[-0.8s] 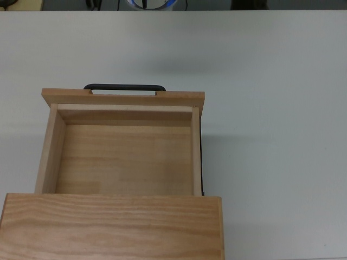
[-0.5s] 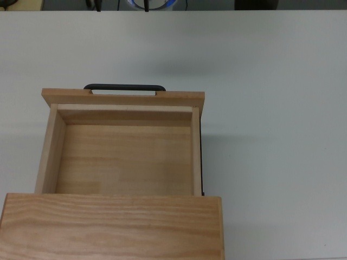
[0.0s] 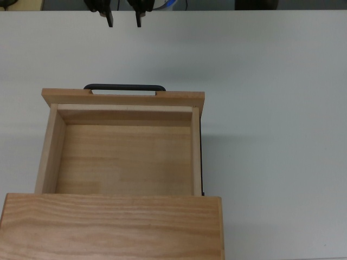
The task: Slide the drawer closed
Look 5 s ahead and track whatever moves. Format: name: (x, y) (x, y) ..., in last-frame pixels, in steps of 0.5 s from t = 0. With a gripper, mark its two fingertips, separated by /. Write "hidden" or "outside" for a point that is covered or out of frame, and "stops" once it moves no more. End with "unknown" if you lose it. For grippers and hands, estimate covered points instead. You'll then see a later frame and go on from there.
wooden drawer with black handle: (123, 148) (123, 148) (123, 148) (121, 171) (120, 193) (118, 216) (117, 236) (117, 246) stops
gripper: (112, 24)/(139, 24) (120, 46)/(123, 46) (130, 84)/(131, 84) (131, 112)/(131, 112) (130, 136)/(131, 136) (129, 160)/(130, 160) (128, 179)/(128, 179) (126, 191)/(127, 191) (111, 164)/(111, 164) (120, 98)/(120, 98) (122, 61)/(123, 61)

